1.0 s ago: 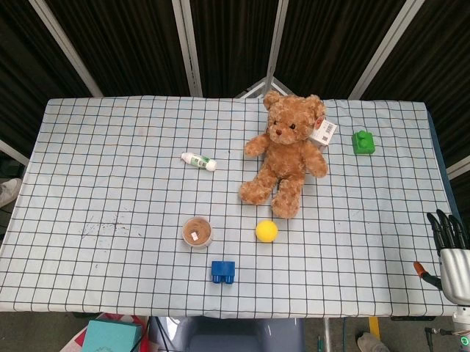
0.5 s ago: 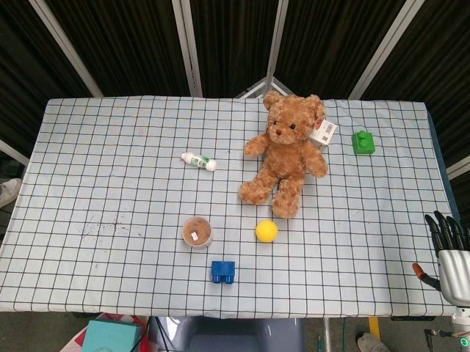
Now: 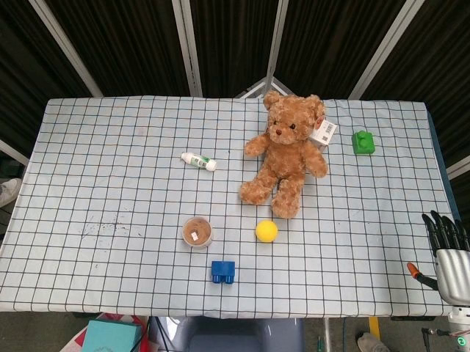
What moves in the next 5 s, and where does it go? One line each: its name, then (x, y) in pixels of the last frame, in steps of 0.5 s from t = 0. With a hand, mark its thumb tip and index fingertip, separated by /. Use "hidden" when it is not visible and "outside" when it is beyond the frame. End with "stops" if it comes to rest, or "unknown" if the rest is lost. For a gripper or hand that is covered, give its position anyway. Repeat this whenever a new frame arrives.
right robot hand: (409, 263)/(423, 214) (372, 235)/(390, 187) (340, 203)/(359, 164) (316, 181)/(333, 153) (303, 175)/(317, 150) (303, 168)/(316, 156) (303, 168)/(315, 155) (304, 169)/(315, 160) (303, 169)/(316, 166) stops

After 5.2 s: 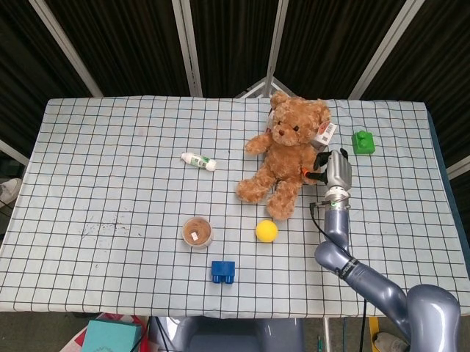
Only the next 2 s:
right robot hand: (303, 171)/(315, 168) (303, 164)/(314, 161) (303, 165)/(314, 161) (308, 173)/(312, 168) (325, 187)/(333, 165)

